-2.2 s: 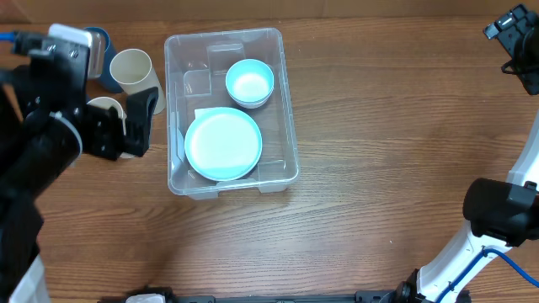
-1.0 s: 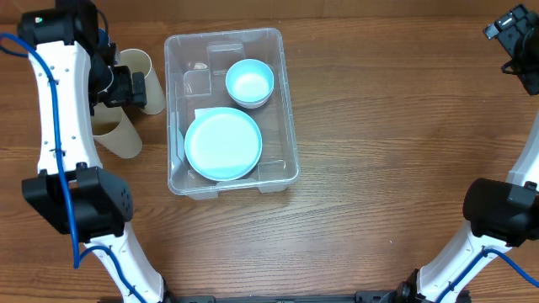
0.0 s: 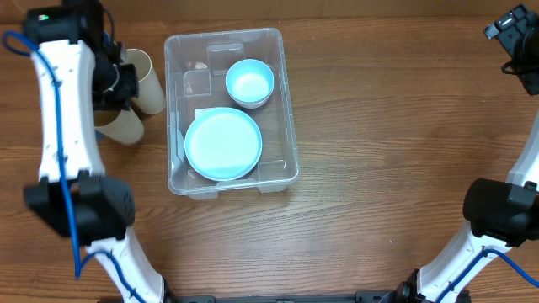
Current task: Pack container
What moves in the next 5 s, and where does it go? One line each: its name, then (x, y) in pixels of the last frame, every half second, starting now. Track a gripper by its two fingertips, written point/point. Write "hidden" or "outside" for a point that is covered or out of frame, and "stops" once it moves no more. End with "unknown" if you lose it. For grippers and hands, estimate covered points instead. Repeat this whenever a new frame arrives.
beige cup: (113, 120) (142, 56) (160, 19) hidden (173, 62) (183, 80) (184, 81) (181, 73) (179, 78) (184, 81) (184, 77)
light blue stacked bowls: (249, 83) (249, 83) (249, 83) (249, 83) (249, 83) (249, 83) (249, 83) (246, 82) (238, 80) stops
robot's left gripper: (128, 108)/(128, 108) (113, 88)/(113, 88) (187, 38)/(187, 38) (184, 38)/(184, 38) (192, 60)/(192, 60) (197, 72)/(197, 72) (197, 73)/(197, 73) (195, 65)/(195, 65) (193, 77)/(193, 77) (175, 74)/(204, 70) (164, 37)/(200, 33)

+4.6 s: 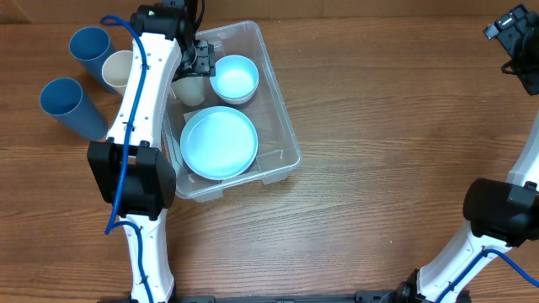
light blue plate: (219, 143) (219, 143) (219, 143) (223, 143) (229, 142) stops
robot's left gripper: (173, 72)/(206, 69) (165, 40)/(200, 36) (256, 65)/(256, 65) (269, 94)/(269, 94) (289, 110)/(289, 110) (269, 108)/(269, 108) (254, 101)/(254, 101) (193, 120)/(193, 120) (208, 174)/(208, 174) (193, 182)/(193, 182) (185, 162)/(185, 162)

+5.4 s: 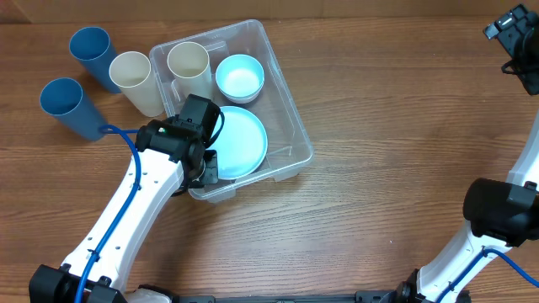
beige cup: (137, 83) (137, 82) (137, 82) (137, 82) (138, 82) (139, 82) (140, 80) (145, 73) (150, 66) (165, 51) (179, 62)
clear plastic bin: (232, 110) (223, 114) stops
light blue plate: (229, 143) (216, 146) stops
robot's left gripper: (194, 177)/(194, 177) (166, 184)/(166, 184) (152, 132)/(174, 125) (108, 96)/(132, 81) (113, 76)/(145, 77) (127, 98)/(142, 84) (122, 96)/(128, 77) (128, 95)/(128, 95) (120, 80)/(120, 80) (162, 48)/(162, 48) (149, 63)/(149, 63)

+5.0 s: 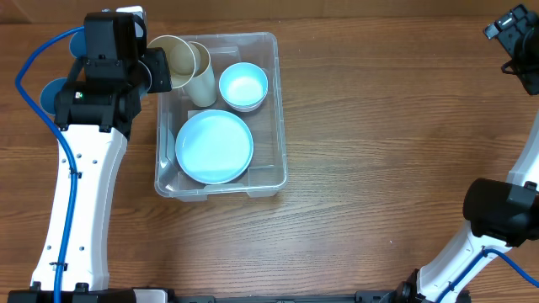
beige cup: (195, 72) (195, 73) (194, 74) (191, 74) (194, 67) (191, 68) (185, 69) (181, 67) stops
beige cup: (179, 62) (187, 66) (190, 68) (190, 68) (193, 59) (190, 61) (182, 64) (178, 60) (174, 56) stops
robot's left gripper: (149, 63)/(149, 63) (158, 59)/(159, 59) (142, 51)/(178, 46) (260, 85)/(261, 85) (231, 86)/(231, 86) (219, 87)/(219, 87) (214, 83)/(214, 83) (202, 82)/(202, 82) (211, 96)/(211, 96) (220, 97)/(220, 97) (218, 75)/(218, 75)

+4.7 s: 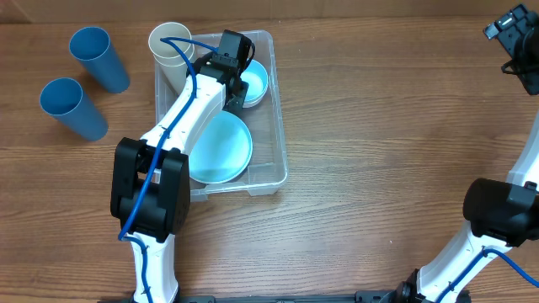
blue cup: (73, 109) hidden hidden hidden (73, 109) (72, 115) (136, 77) (175, 79) (187, 90) (180, 93) (183, 93)
robot's left gripper: (221, 94)/(221, 94) (177, 59)/(189, 60) (68, 60)/(100, 55) (50, 94)/(76, 86) (74, 95)/(99, 90) (89, 109)/(89, 109) (121, 66)/(122, 66) (217, 78)/(218, 78) (188, 82)/(188, 82) (192, 96)/(192, 96) (187, 104)/(194, 105)

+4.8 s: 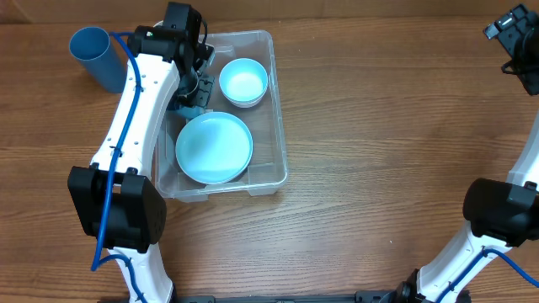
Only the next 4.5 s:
blue cup: (99, 59) (99, 59) (99, 59) hidden (100, 60) (98, 64) (116, 56) (165, 53) (177, 61) (175, 70)
robot's left gripper: (192, 101)/(192, 101) (168, 96)/(207, 104) (170, 38)/(219, 50) (49, 21)/(103, 6) (92, 49)/(133, 43) (119, 63)/(119, 63) (77, 43)/(77, 43) (189, 43)/(189, 43) (190, 58)/(190, 58) (170, 55)/(191, 60)

